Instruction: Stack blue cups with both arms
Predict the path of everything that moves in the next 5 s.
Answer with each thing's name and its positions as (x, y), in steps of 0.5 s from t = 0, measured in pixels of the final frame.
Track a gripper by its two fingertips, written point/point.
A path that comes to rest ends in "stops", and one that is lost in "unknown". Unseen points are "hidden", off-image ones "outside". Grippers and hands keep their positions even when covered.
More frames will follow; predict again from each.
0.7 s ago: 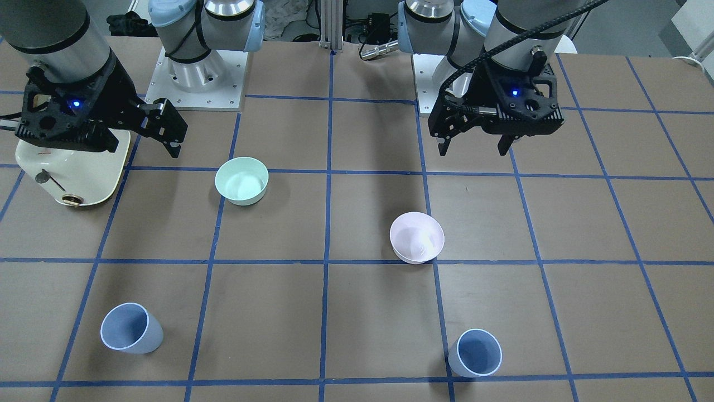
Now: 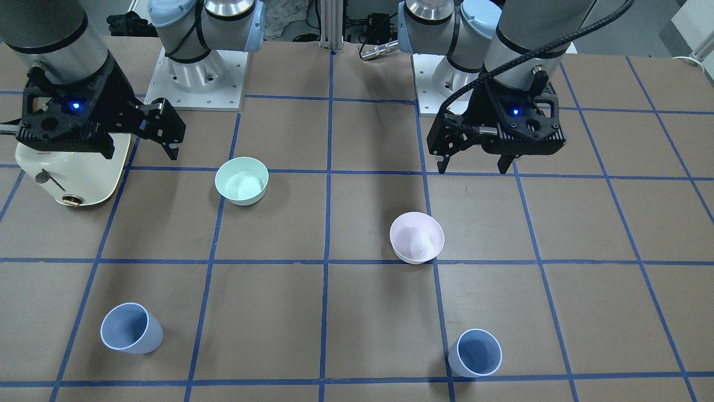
blue cup: (132, 328) (132, 328) (132, 328) (132, 328) (132, 328) (132, 328) (132, 328) (132, 328) (132, 328) (148, 321) (205, 300)
blue cup: (475, 353) (475, 353) (470, 352) (450, 348) (431, 345) (395, 330) (330, 297) (324, 294) stops
robot's left gripper: (496, 175)/(442, 174) (492, 283)/(437, 280) (482, 345)/(431, 340) (470, 348)/(433, 344) (454, 347)/(451, 346) (359, 322)/(356, 322) (309, 287)/(306, 287) (322, 283)/(298, 278) (367, 197)/(313, 190) (407, 139)/(356, 141) (462, 147)/(410, 146)
robot's right gripper: (174, 157)/(116, 155) (173, 159)/(114, 158) (159, 179)/(99, 178) (121, 244)/(61, 243) (117, 313)/(61, 312) (114, 323)/(62, 321) (111, 329)/(61, 325) (117, 330)/(68, 327) (125, 330)/(81, 327) (112, 325)/(106, 325) (137, 307)/(135, 307)

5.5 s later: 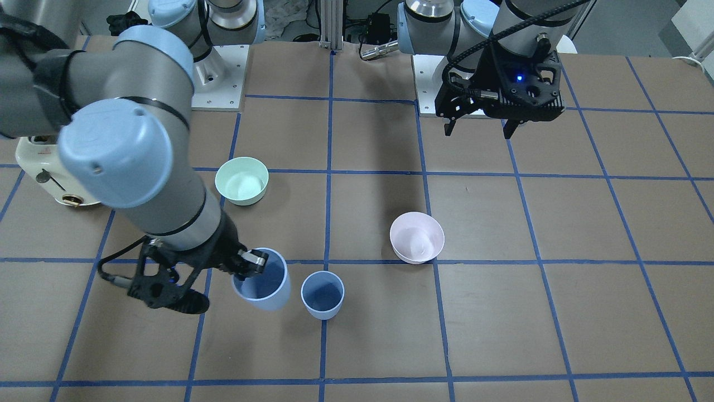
blue cup: (262, 279) (290, 277) (311, 277) (313, 281) (316, 285) stops
robot's right gripper: (242, 273)/(239, 273) (288, 262)/(286, 261) (292, 270)/(290, 269) (293, 272)/(291, 271) (296, 278)/(294, 278) (308, 283)/(283, 275) (294, 277)/(244, 263) (221, 249)/(164, 243) (197, 191)/(142, 188) (190, 178)/(135, 174) (192, 178)/(137, 174)

